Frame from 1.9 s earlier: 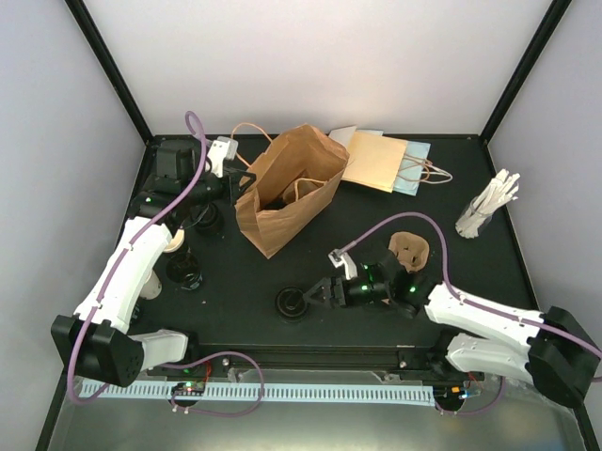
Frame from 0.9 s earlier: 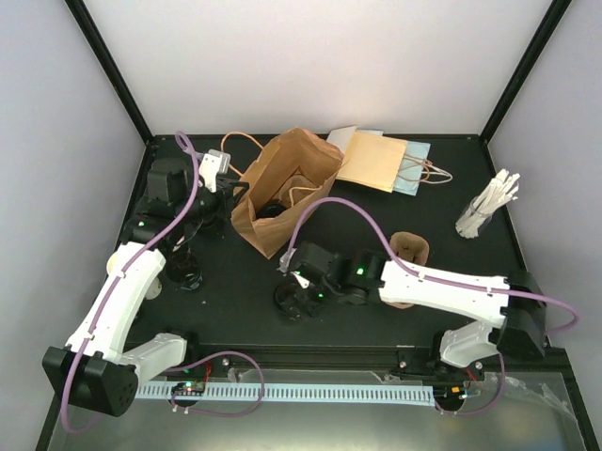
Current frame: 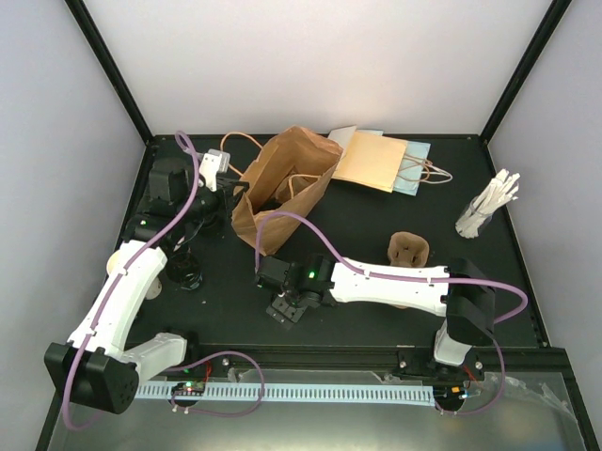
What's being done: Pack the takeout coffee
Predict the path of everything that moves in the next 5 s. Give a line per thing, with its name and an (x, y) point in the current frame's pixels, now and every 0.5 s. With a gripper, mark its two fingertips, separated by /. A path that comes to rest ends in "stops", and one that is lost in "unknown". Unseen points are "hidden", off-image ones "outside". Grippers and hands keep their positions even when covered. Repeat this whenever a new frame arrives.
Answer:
brown paper bag: (285, 190) (285, 190) (286, 191) (286, 191) (287, 192) (288, 193) (289, 193) (290, 193) (299, 208) (306, 223) (304, 231)
black lidded coffee cup: (291, 301) (291, 303) (290, 308) (294, 309) (294, 311) (294, 308) (295, 302) (295, 296) (332, 263) (368, 230) (355, 233)
black lidded coffee cup: (272, 212) (272, 212) (272, 212) (272, 212) (273, 213) (274, 214) (275, 215) (275, 217) (285, 235) (288, 247) (275, 232)
brown pulp cup carrier: (286, 200) (286, 200) (286, 200) (286, 200) (287, 200) (288, 201) (289, 201) (290, 202) (302, 221) (307, 234) (296, 219)
left gripper: (248, 183)/(247, 187) (248, 183)/(247, 187) (249, 183)/(248, 187) (249, 184)/(248, 188) (251, 184)/(250, 188) (252, 185)/(251, 188) (253, 185)/(252, 189) (254, 186)/(253, 190) (263, 194)/(262, 197) (270, 200)/(268, 204) (267, 212)/(265, 217)
right gripper: (270, 314)/(287, 327) (268, 313)/(287, 326) (269, 313)/(290, 326) (271, 314)/(294, 328) (274, 315)/(298, 328) (276, 312)/(300, 325) (279, 307)/(302, 321) (281, 302)/(304, 318) (327, 257)/(335, 283) (372, 213)/(365, 249) (356, 218)/(355, 246)

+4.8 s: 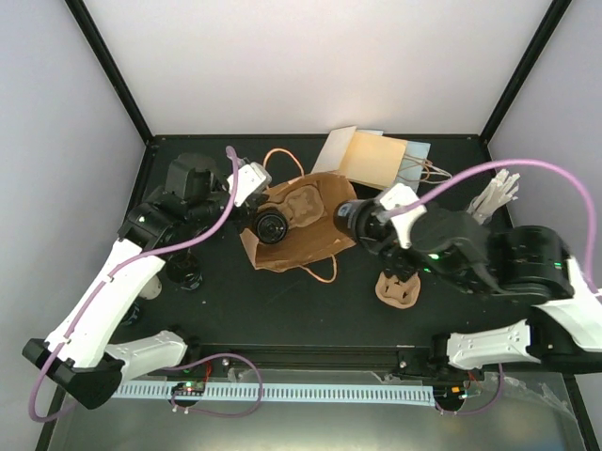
brown paper bag: (300, 223) (312, 248) (320, 269) (318, 282) (312, 291) (310, 287) (313, 289) (314, 298) (325, 302) (329, 299) (328, 294)
black lidded coffee cup: (358, 221) (347, 257) (340, 276) (337, 269) (331, 271) (329, 270) (330, 276) (333, 291) (346, 294) (347, 290) (345, 283)
black lidded coffee cup: (271, 226) (284, 243) (295, 257) (298, 266) (293, 273) (289, 275) (287, 280) (287, 290) (299, 296) (302, 293) (301, 288)
brown pulp cup carrier: (291, 212) (306, 233) (316, 250) (318, 261) (313, 267) (310, 267) hidden hidden (326, 291) (324, 287) (323, 281)
left gripper: (265, 201)/(263, 206) (269, 234)/(267, 238) (272, 258)/(269, 262) (272, 266)/(268, 271) (263, 272)/(260, 277) (263, 270)/(259, 274) (277, 262)/(271, 269) (262, 203)/(255, 217) (285, 196)/(281, 207) (310, 211)/(307, 219) (318, 219)/(314, 227)
right gripper: (363, 204)/(355, 239) (342, 246)/(356, 262) (328, 269)/(356, 274) (323, 266)/(352, 270) (317, 269)/(346, 272) (315, 266)/(344, 270) (316, 272)/(345, 276) (319, 289)/(348, 290) (332, 293)/(361, 292) (333, 289)/(362, 286) (331, 282)/(360, 279)

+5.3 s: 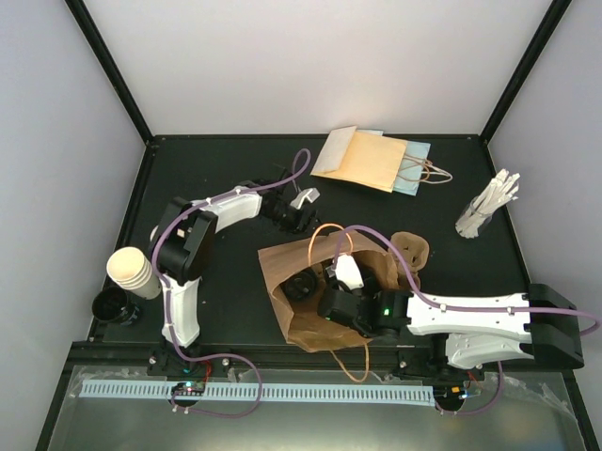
brown paper bag: (327, 291) (327, 289) (326, 288) (325, 279) (325, 261) (320, 251) (314, 241) (308, 231) stops
black lidded coffee cup: (300, 285) (300, 283) (300, 280) (300, 277) (300, 273) (296, 265) (292, 257) (288, 249) stops
brown pulp cup carrier: (322, 277) (322, 275) (322, 272) (321, 268) (318, 262) hidden hidden hidden hidden hidden hidden
left gripper: (321, 225)/(316, 232) (323, 226)/(318, 234) (325, 227)/(320, 235) (324, 225)/(319, 233) (318, 218)/(313, 226) (300, 203)/(293, 214) (282, 187)/(272, 203) (263, 171)/(251, 191) (269, 186)/(259, 200) (283, 192)/(278, 199) (279, 192)/(277, 197)
right gripper: (330, 277)/(359, 274) (330, 275)/(359, 272) (329, 274)/(359, 269) (327, 270)/(355, 263) (322, 262)/(346, 252) (320, 255)/(344, 245) (319, 247)/(342, 238) (318, 240)/(341, 231) stops

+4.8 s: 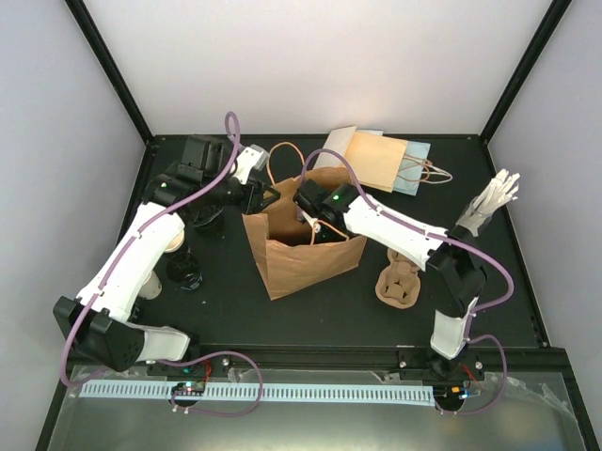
brown paper bag: (304, 233) (305, 232) (304, 233) (300, 217) (291, 198) (286, 189) stops
left gripper: (280, 194)/(277, 198) (277, 190)/(275, 195) (276, 190)/(274, 194) (271, 177)/(269, 182) (259, 161)/(257, 167) (248, 169)/(245, 179) (242, 196)/(236, 213) (236, 220)/(228, 242) stops
right gripper: (316, 241)/(339, 231) (314, 236)/(337, 226) (304, 223)/(330, 227) (350, 181)/(358, 202) (398, 176)/(400, 199) (431, 184)/(436, 200) (452, 179)/(462, 191) (471, 176)/(485, 183) (476, 178)/(488, 184) (482, 179)/(490, 182) (486, 179)/(491, 181)

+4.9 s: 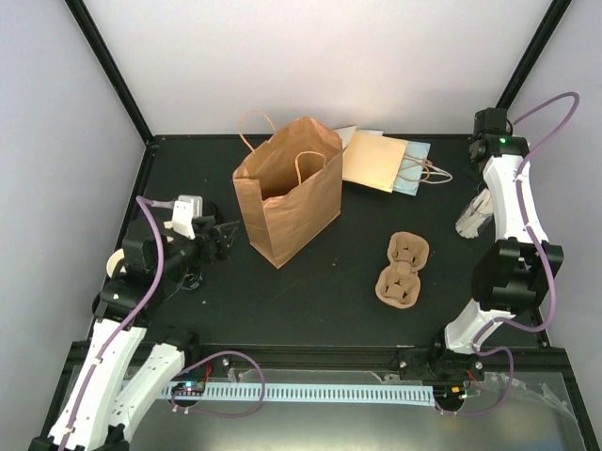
white wrapped straw: (485, 200) (486, 196) (486, 191) (485, 183) (415, 142) (355, 138) (305, 182) (288, 190) stops
right gripper: (485, 179)/(490, 182) (491, 173)/(495, 176) (496, 166)/(500, 169) (498, 162)/(502, 165) (444, 121)/(446, 125) (382, 109)/(384, 114) (337, 108)/(352, 134) (442, 155)/(447, 169) (455, 174)/(467, 181) (461, 178)/(472, 183) (467, 182)/(473, 185)

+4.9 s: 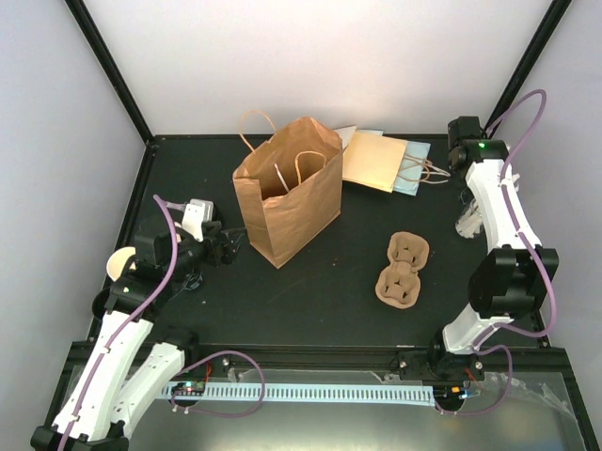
white wrapped straw: (482, 202) (481, 199) (484, 186) (437, 159) (377, 129) (355, 106) hidden hidden hidden hidden hidden
left gripper: (245, 228)/(238, 247) (245, 229)/(238, 248) (247, 230)/(239, 249) (246, 232)/(238, 251) (244, 235)/(235, 253) (241, 235)/(232, 253) (241, 238)/(233, 256) (241, 239)/(234, 258) (237, 232)/(233, 253) (230, 220)/(231, 244) (220, 210)/(223, 235)
right gripper: (467, 182)/(472, 185) (471, 179)/(475, 181) (475, 168)/(478, 171) (449, 135)/(451, 138) (404, 95)/(403, 100) (376, 68)/(377, 75) (352, 100)/(366, 122) (352, 148)/(369, 179) (386, 206)/(391, 237) (403, 214)/(403, 244) (414, 209)/(411, 238)

